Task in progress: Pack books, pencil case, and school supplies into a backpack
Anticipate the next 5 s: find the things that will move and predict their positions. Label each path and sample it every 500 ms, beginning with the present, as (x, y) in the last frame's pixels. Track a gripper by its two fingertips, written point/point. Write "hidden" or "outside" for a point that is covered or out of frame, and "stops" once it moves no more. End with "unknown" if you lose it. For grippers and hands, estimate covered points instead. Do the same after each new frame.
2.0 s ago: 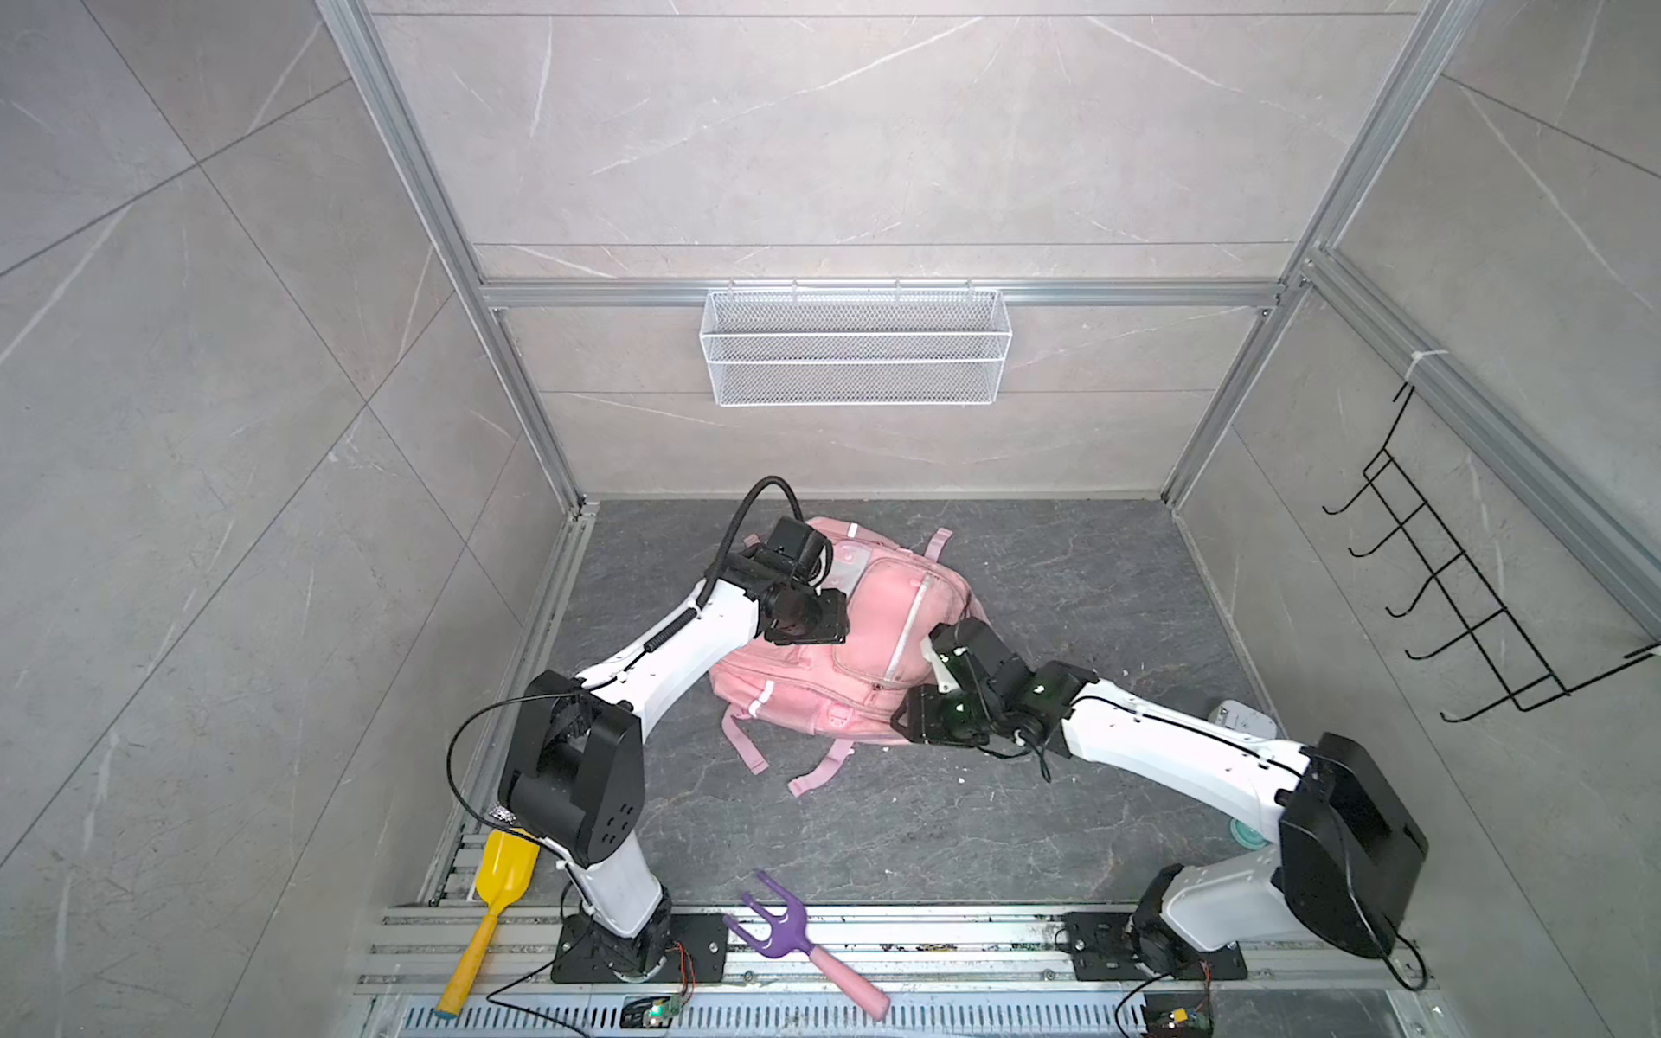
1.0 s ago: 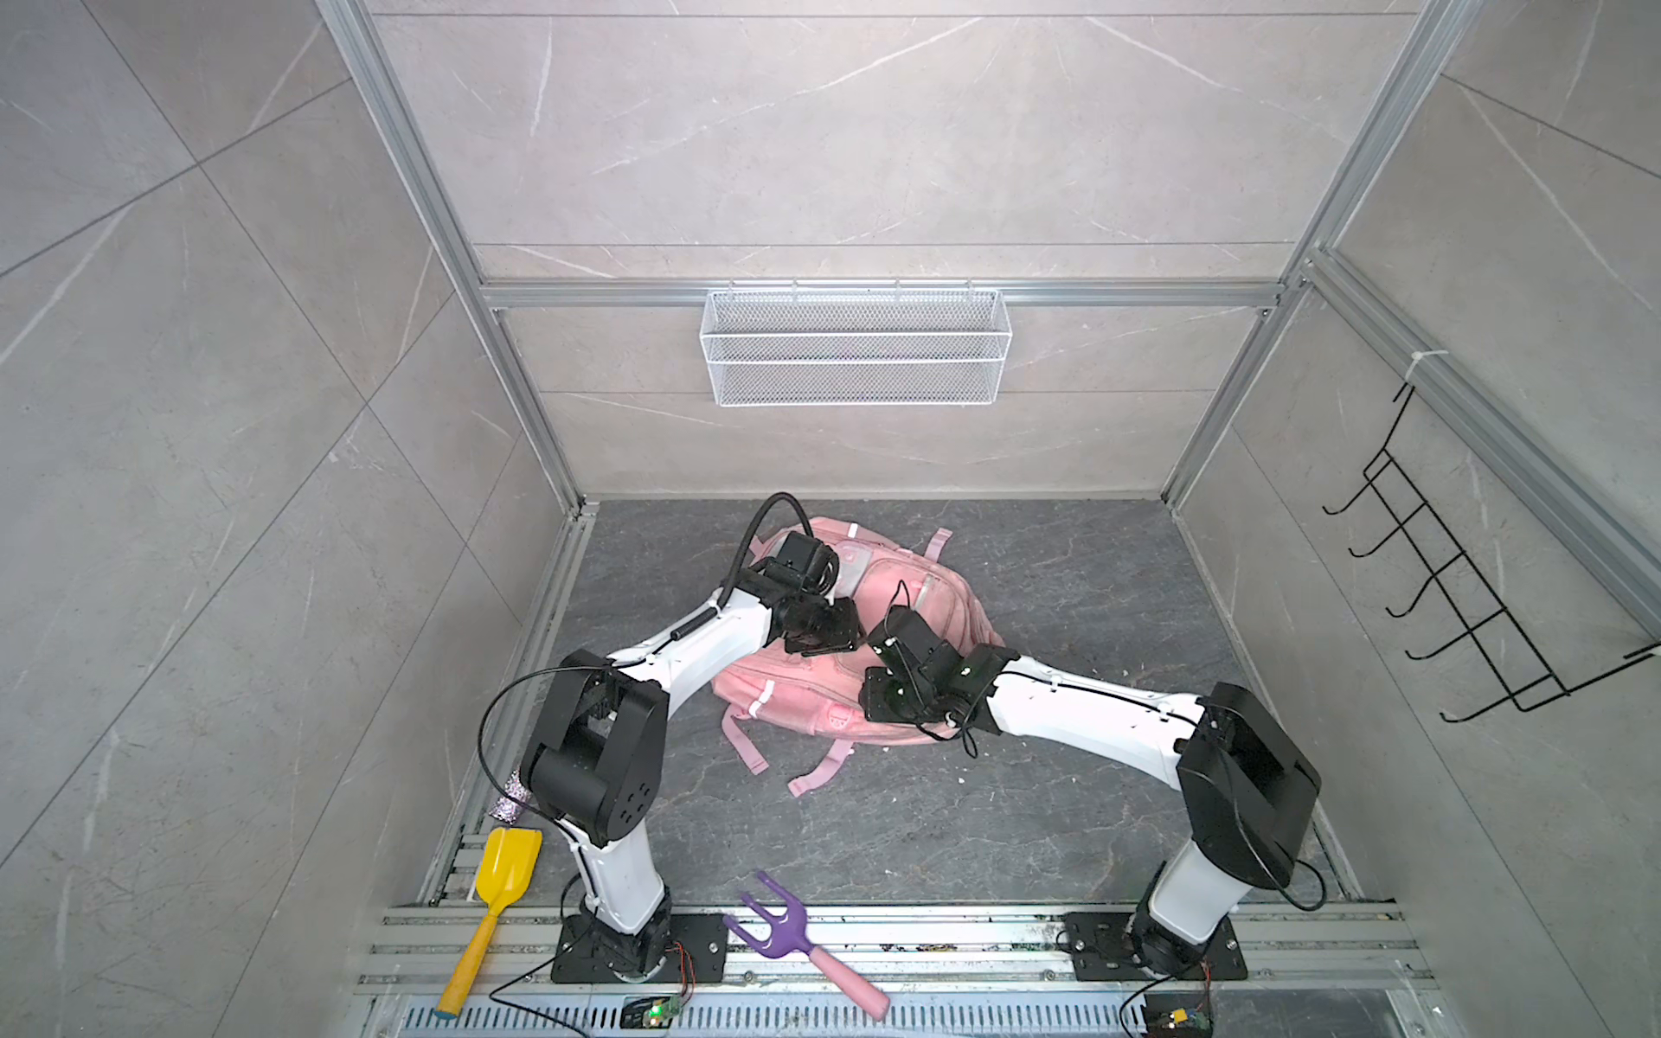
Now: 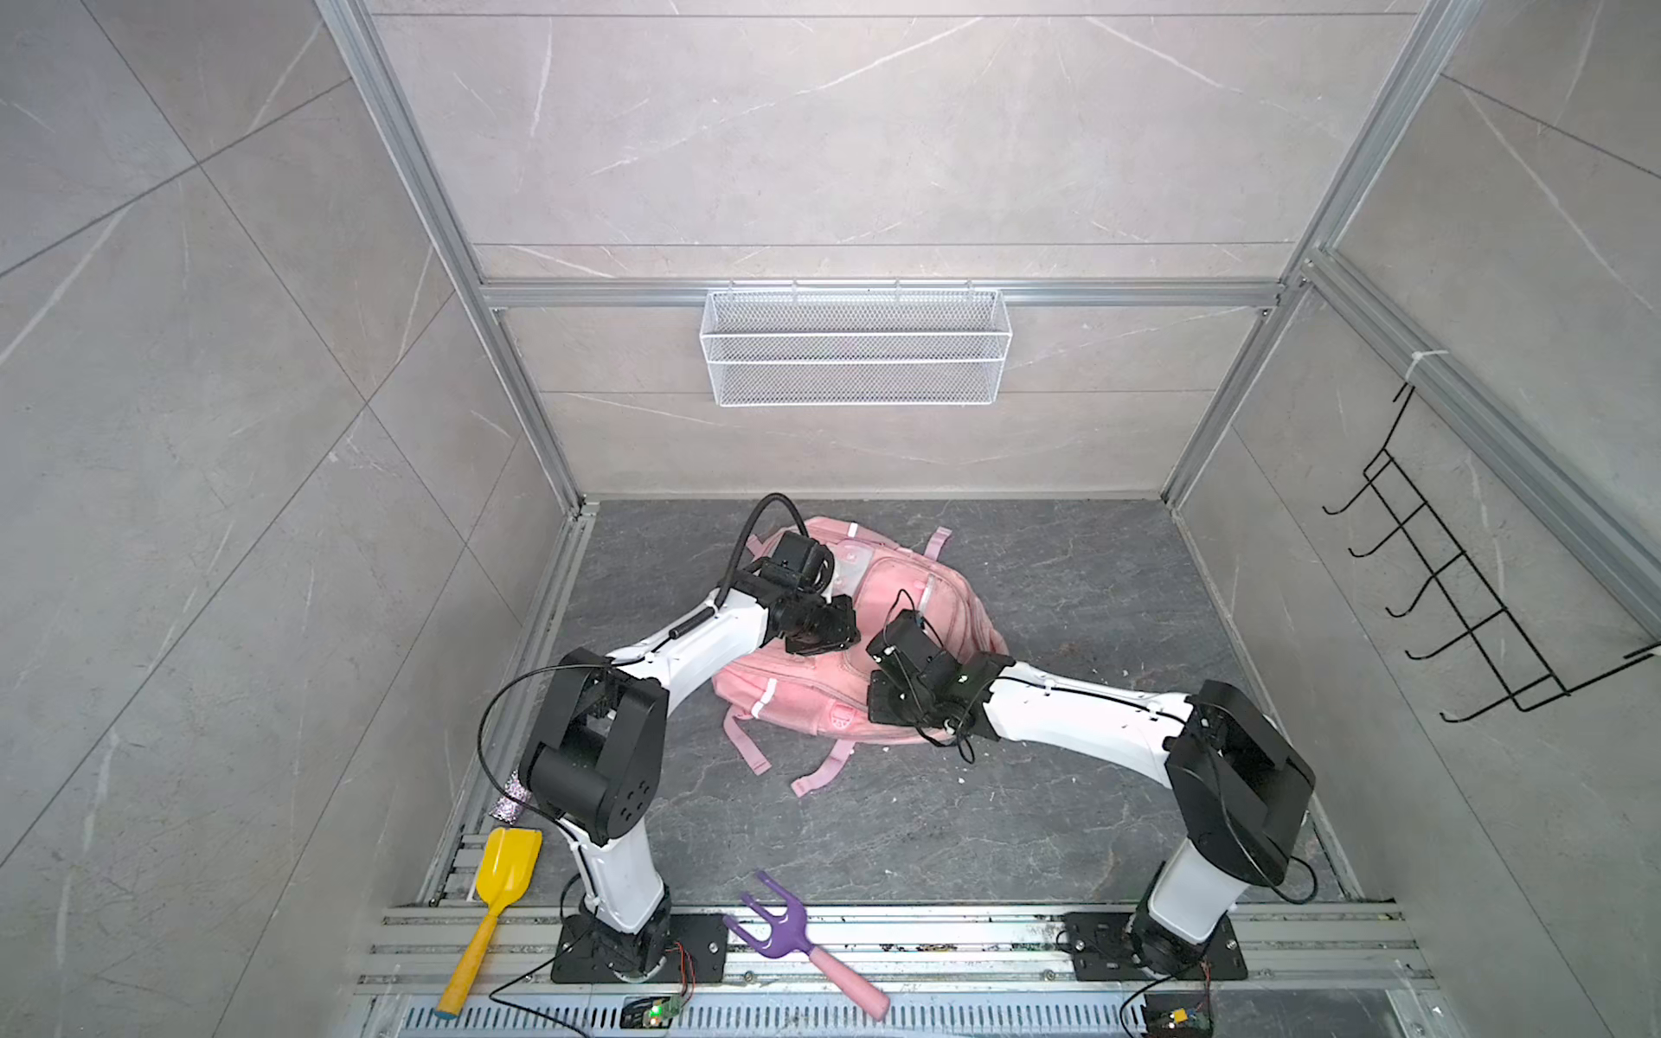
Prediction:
robot's left gripper: (854, 640)/(860, 639) (854, 640)/(860, 639) (854, 640)/(860, 639) (854, 641)/(860, 639) (850, 638)/(850, 638) (845, 641)/(845, 641) (857, 637)/(857, 637) (851, 631)/(852, 631) (803, 617)/(833, 609) (783, 668)/(813, 658) (806, 658)/(807, 658)
robot's right gripper: (876, 698)/(883, 699) (879, 701)/(882, 701) (875, 702)/(886, 703) (872, 701)/(882, 702) (874, 702)/(879, 702) (891, 710)/(896, 710) (937, 691)/(941, 692) (908, 714)/(912, 714) (826, 712)/(830, 711) (813, 720)/(817, 719) (819, 723)/(823, 722)

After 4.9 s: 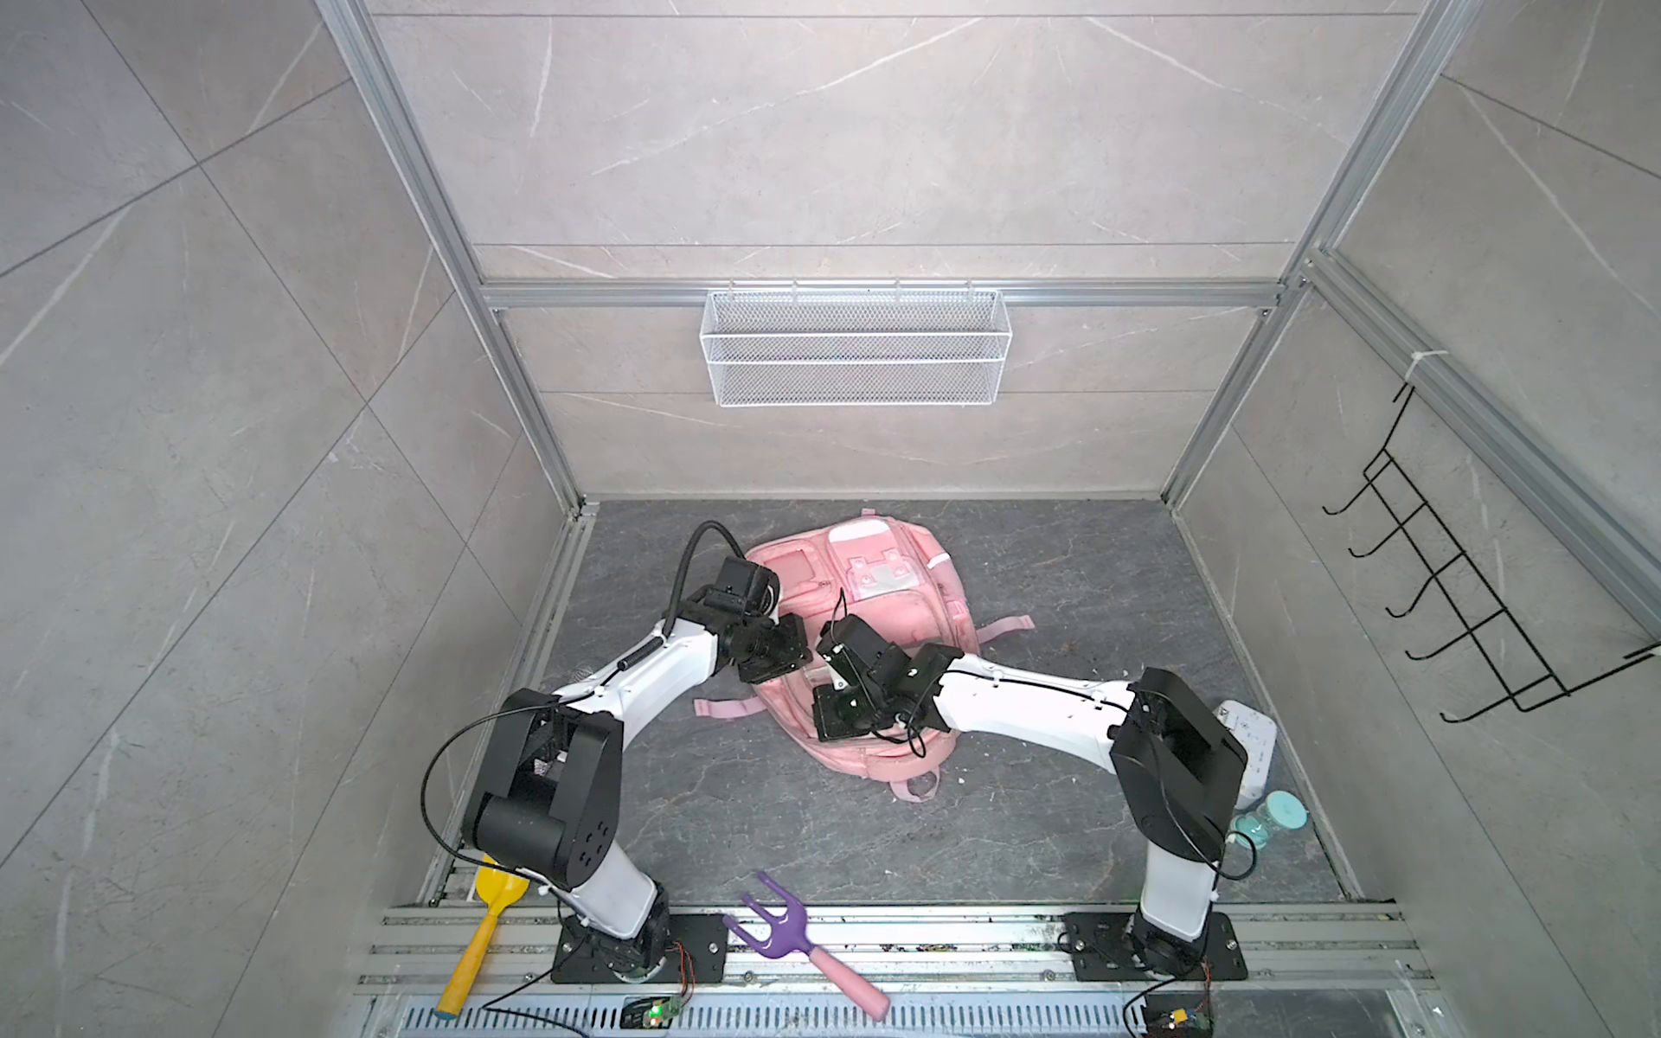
robot's left gripper: (808, 658)/(808, 658) (802, 654)/(803, 653) (801, 645)/(802, 644) (791, 603)/(811, 595) (766, 634)/(790, 624) (780, 647)/(803, 636) (785, 653)/(807, 641) (774, 668)/(797, 656) (785, 663)/(804, 652) (793, 651)/(793, 650) (803, 652)/(803, 652)
robot's right gripper: (816, 722)/(820, 721) (892, 706)/(896, 706) (923, 698)/(927, 698) (856, 720)/(859, 719) (824, 720)/(828, 719) (824, 721)/(828, 720) (826, 719)/(829, 718) (827, 719)/(831, 718) (829, 719)/(833, 718) (873, 719)/(878, 718) (908, 702)/(911, 701)

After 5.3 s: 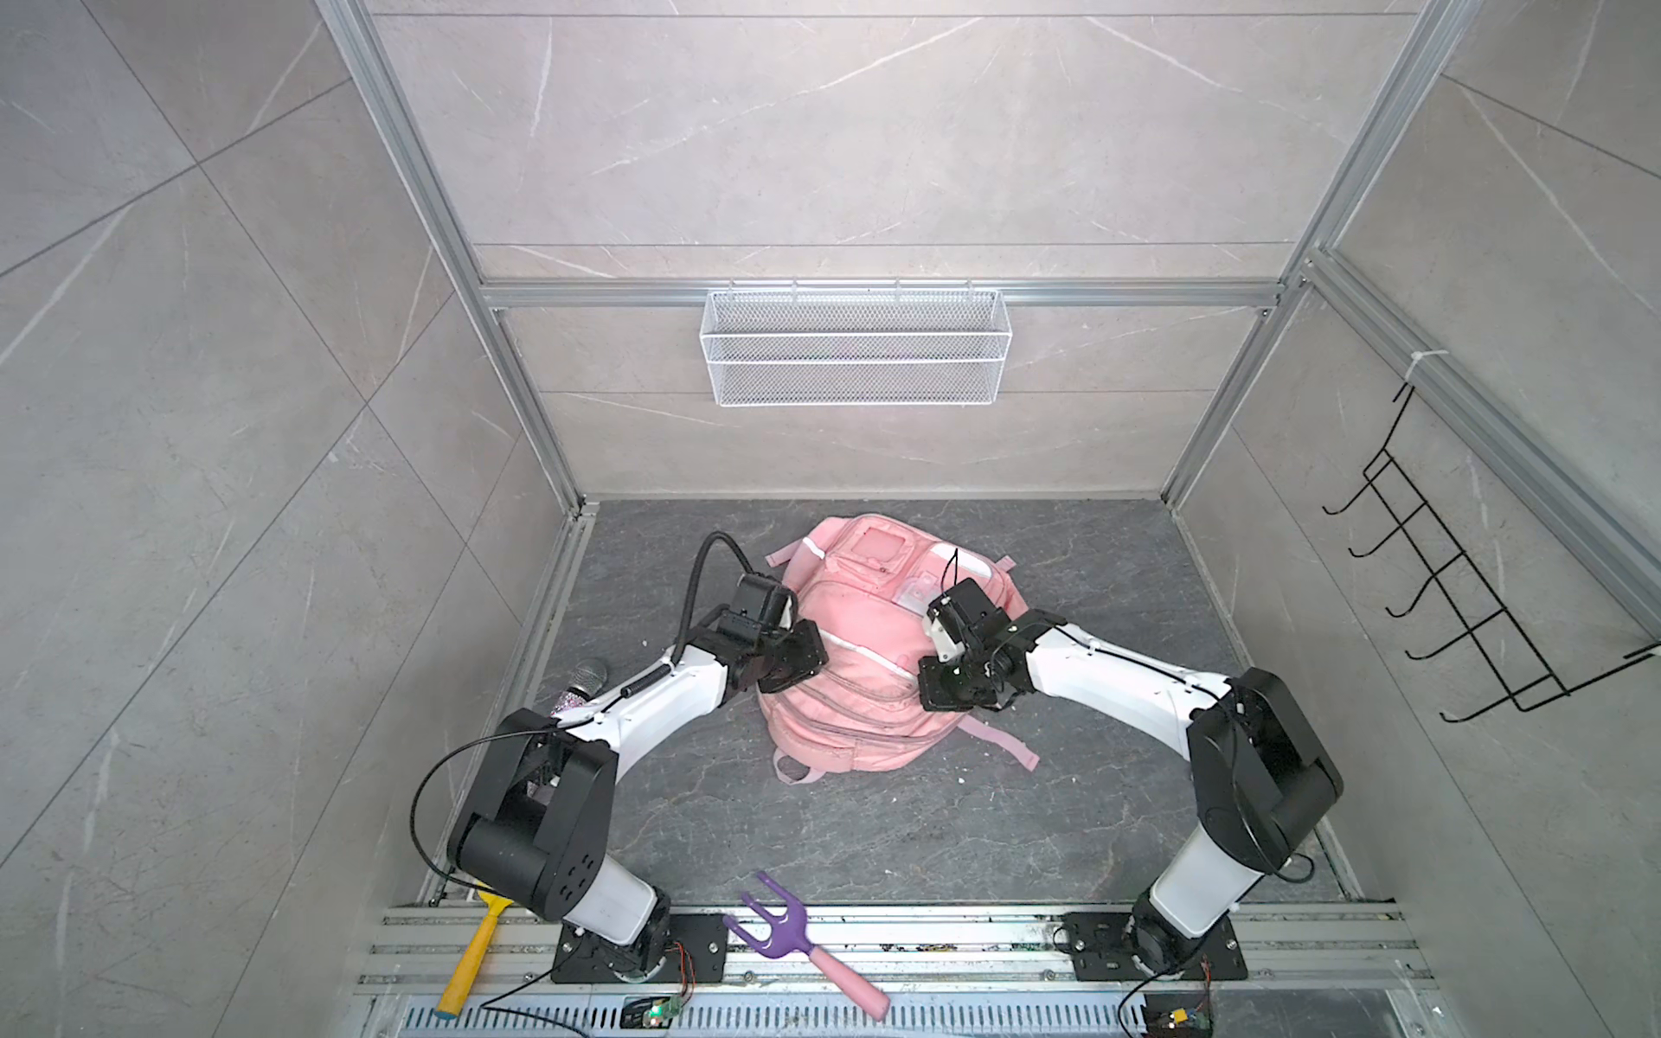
robot's left gripper: (826, 660)/(827, 660) (856, 665)/(856, 665) (859, 672)/(859, 672) (861, 685)/(861, 685) (860, 691)/(867, 688) (855, 706)/(905, 694) (763, 636)/(822, 618) (675, 654)/(737, 635) (636, 657)/(701, 642) (611, 669)/(673, 655) (625, 657)/(685, 648)
robot's right gripper: (924, 699)/(927, 699) (948, 675)/(952, 676) (953, 665)/(974, 666) (952, 643)/(976, 645) (949, 636)/(975, 639) (958, 620)/(1005, 623) (994, 594)/(1050, 601) (1003, 627)/(1067, 632) (1007, 616)/(1071, 615) (1056, 613)/(1127, 622) (1054, 624)/(1123, 632)

